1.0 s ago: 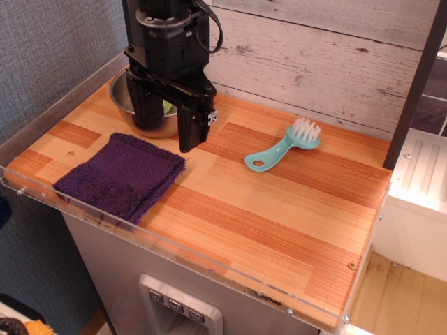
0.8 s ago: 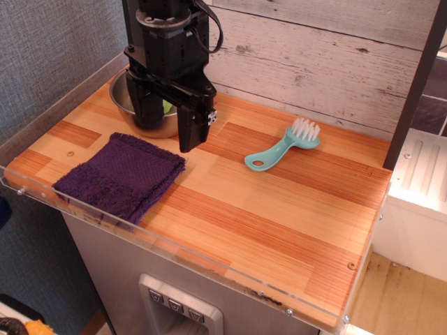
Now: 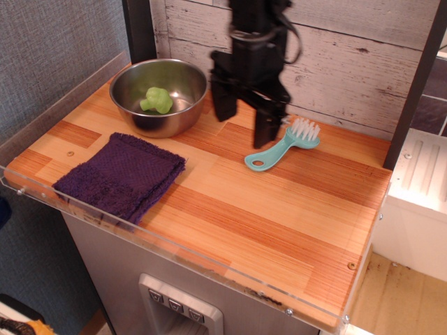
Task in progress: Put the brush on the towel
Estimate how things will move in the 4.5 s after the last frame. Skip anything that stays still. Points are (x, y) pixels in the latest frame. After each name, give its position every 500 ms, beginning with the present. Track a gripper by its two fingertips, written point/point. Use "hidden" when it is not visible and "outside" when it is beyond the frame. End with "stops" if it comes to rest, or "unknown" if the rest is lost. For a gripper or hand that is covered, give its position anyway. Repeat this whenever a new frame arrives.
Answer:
teal brush with white bristles: (285, 145) (285, 145) (285, 145) (279, 138) (270, 131) (168, 137) (112, 166) (121, 166) (131, 171) (131, 171)
black robot gripper: (225, 118)/(263, 144) (256, 126)/(292, 152) (263, 143)/(299, 165) (262, 142)/(282, 153) (254, 134)/(272, 144) (147, 139)/(168, 151) (95, 173)/(114, 185) (101, 166)/(125, 180) (102, 151)/(145, 172) (122, 124)/(170, 144)

